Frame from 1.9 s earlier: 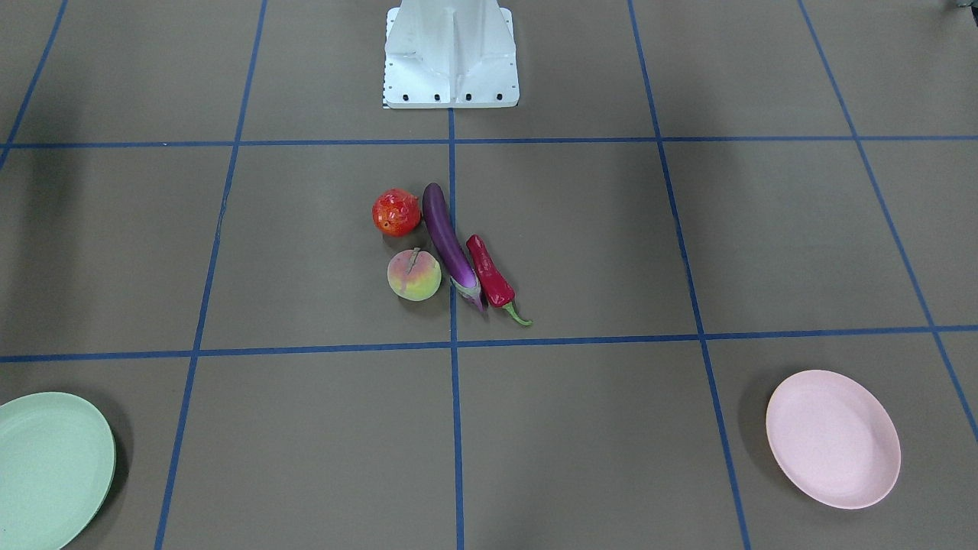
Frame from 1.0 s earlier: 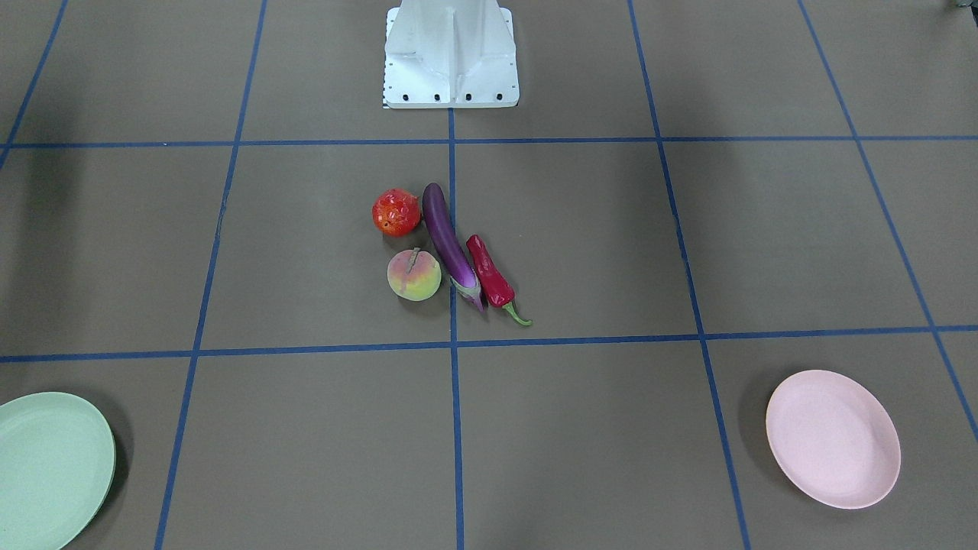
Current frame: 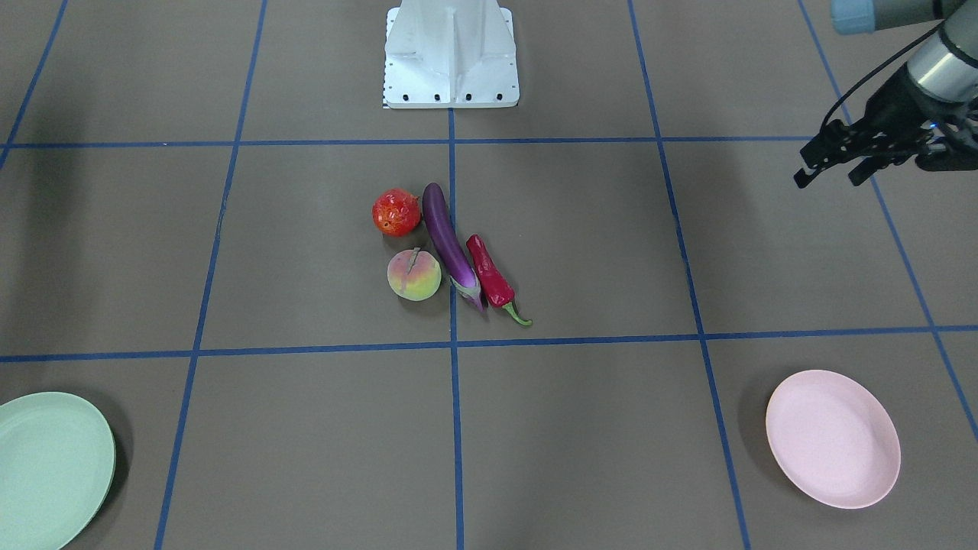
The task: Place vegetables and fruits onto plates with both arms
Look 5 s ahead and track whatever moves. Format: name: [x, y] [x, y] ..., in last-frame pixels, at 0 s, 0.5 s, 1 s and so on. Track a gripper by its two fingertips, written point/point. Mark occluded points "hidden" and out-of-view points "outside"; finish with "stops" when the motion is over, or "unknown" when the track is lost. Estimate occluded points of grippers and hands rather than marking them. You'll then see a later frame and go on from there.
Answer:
purple eggplant: [451, 247] [451, 247] [451, 247] [451, 247] [451, 247] [451, 247] [451, 247] [451, 247] [457, 248] [472, 251] [520, 267]
robot's left gripper: [849, 184]/[797, 185] [703, 210]/[650, 219] [559, 227]/[505, 242] [508, 223]/[455, 233] [484, 235]/[433, 243] [473, 229]/[425, 235] [467, 230]/[425, 235] [464, 236]/[430, 241] [460, 240]/[429, 246] [454, 235]/[433, 239] [514, 243]/[491, 249]

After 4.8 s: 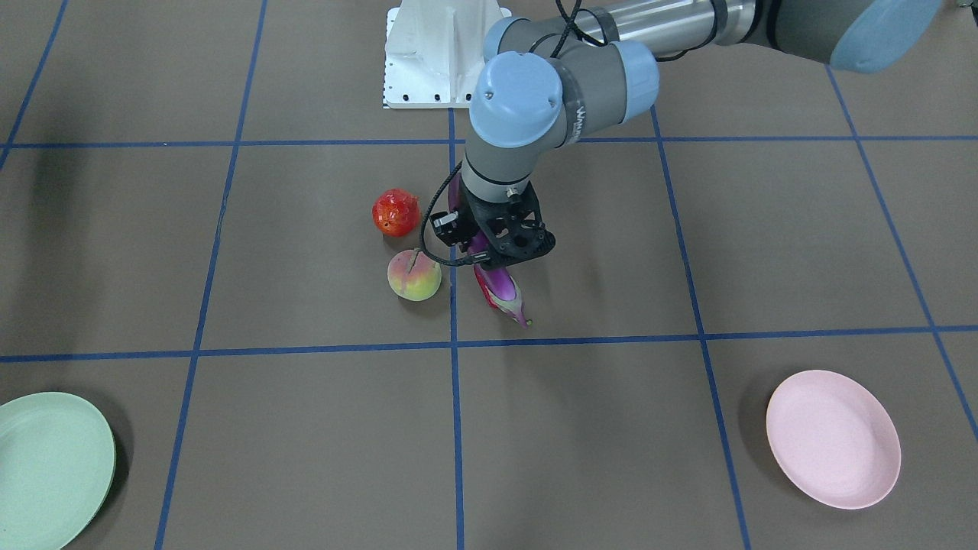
purple eggplant: [483, 252] [605, 300] [727, 348] [828, 394] [860, 434] [866, 443] [861, 447] [854, 452] stops
yellow-pink peach: [414, 273] [414, 273] [414, 273] [414, 273] [414, 273] [414, 273] [414, 273] [414, 273] [414, 273] [414, 273] [365, 304]
robot's left gripper: [483, 240]/[461, 246] [609, 253]/[587, 259] [719, 303]/[696, 309] [824, 382]/[803, 392] [852, 426]/[834, 439] [858, 434]/[840, 448] [867, 426]/[830, 454] [872, 423]/[827, 456] [869, 424]/[824, 457] stops
robot's right gripper: outside [56, 228]/[1, 248] [202, 238]/[150, 254] [340, 235]/[288, 246] [401, 236]/[350, 243] [425, 269]/[373, 271] [431, 280]/[379, 280] [434, 277]/[383, 278] [435, 274]/[385, 275] [437, 275]/[387, 274] [435, 275]/[393, 273]

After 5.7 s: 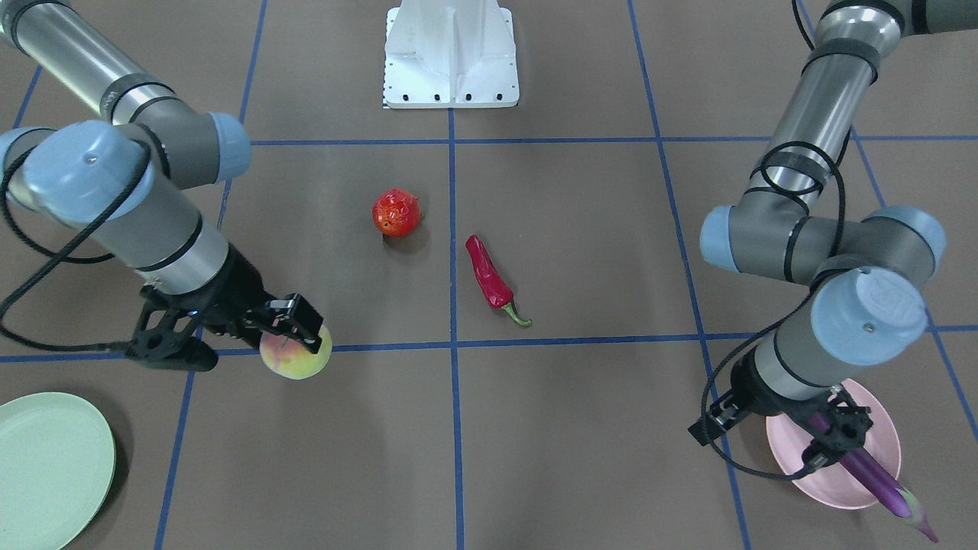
yellow-pink peach: [295, 347] [183, 393] [72, 439] [19, 454] [9, 446] stops
red chili pepper: [494, 278] [494, 278] [494, 278] [494, 278] [495, 279] [551, 308] [663, 365] [775, 422] [828, 448] [844, 458] [833, 458]
robot's left gripper: [743, 400]/[700, 434] [595, 323]/[552, 355] [528, 278]/[484, 308] [511, 265]/[469, 293] [505, 269]/[473, 290] [502, 281]/[487, 291] [583, 333]/[566, 343] [763, 415]/[745, 427] [850, 449]/[833, 461] [844, 454]/[823, 467] [842, 446]/[791, 474]
robot's right gripper: [322, 346]/[273, 343] [188, 414]/[134, 413] [65, 453]/[5, 455] [27, 456]/outside [19, 448]/outside [16, 438]/outside [99, 385]/[37, 385] [255, 305]/[202, 300] [342, 243]/[290, 237] [368, 219]/[317, 213] [395, 205]/[344, 202]

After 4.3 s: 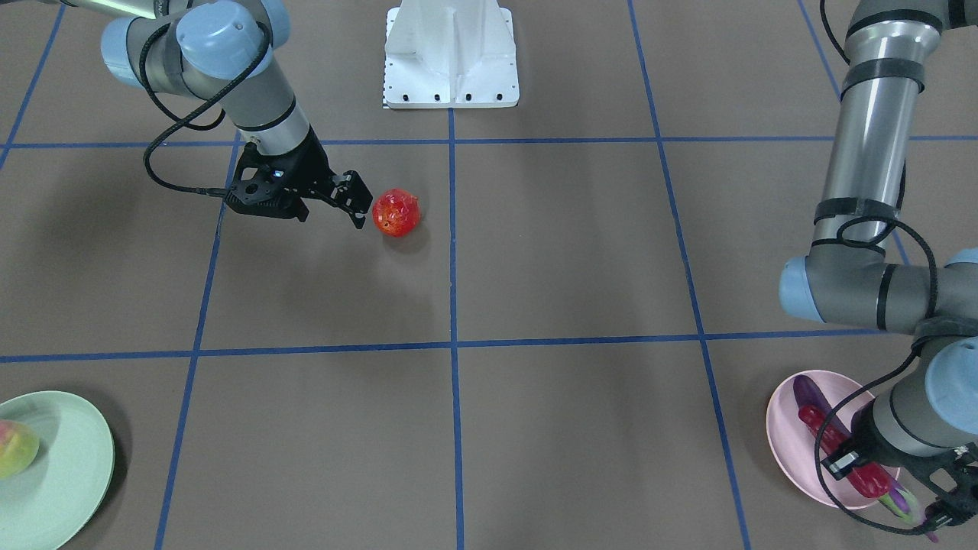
red chili pepper: [848, 458] [837, 458] [826, 458] [818, 458] stops
red pomegranate: [396, 212] [396, 212] [396, 212] [395, 214] [390, 220] [385, 225] [369, 238] [265, 301] [161, 363] [57, 426] [43, 441]
robot's left gripper: [849, 454]/[832, 465] [842, 448]/[798, 473] [838, 445]/[787, 473] [821, 441]/[771, 468] [806, 437]/[756, 464] [795, 437]/[746, 466] [782, 391]/[730, 415] [812, 303]/[758, 311] [868, 279]/[809, 280] [901, 254]/[838, 253] [908, 243]/[844, 241]
robot's right gripper: [361, 225]/[310, 219] [384, 210]/[333, 206] [409, 196]/[359, 193] [421, 195]/[372, 191] [427, 210]/[379, 207] [425, 218]/[386, 215] [397, 239]/[354, 236] [291, 304]/[241, 301] [166, 378]/[111, 374] [94, 427]/[40, 421] [52, 449]/outside

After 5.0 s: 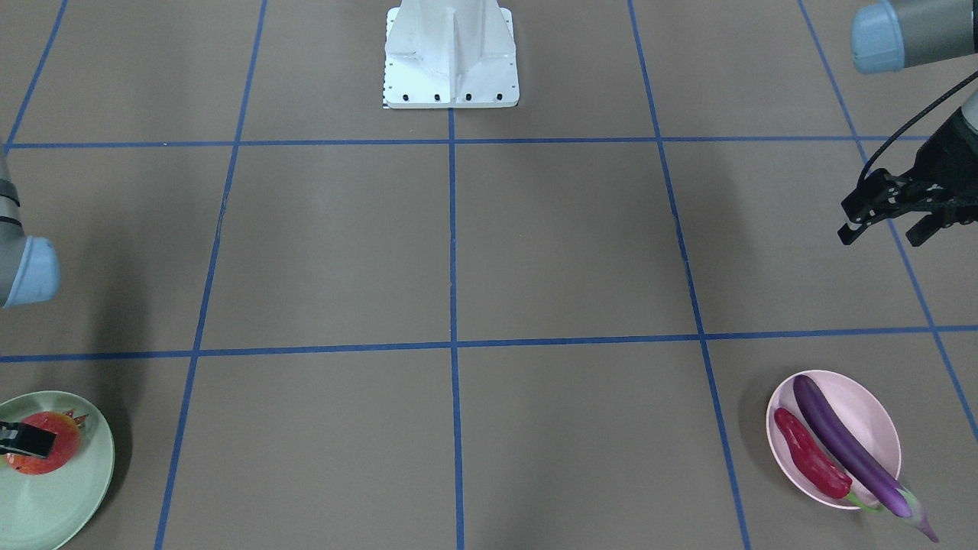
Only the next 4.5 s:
red pomegranate: [43, 442] [57, 442] [71, 443] stops
robot's left gripper: [909, 243]/[845, 241] [949, 231]/[883, 227] outside/[912, 200] outside/[934, 198] outside/[949, 200] outside/[952, 202] outside/[967, 203] outside outside outside
robot's right gripper: [49, 449]/outside outside outside outside outside outside outside outside outside outside

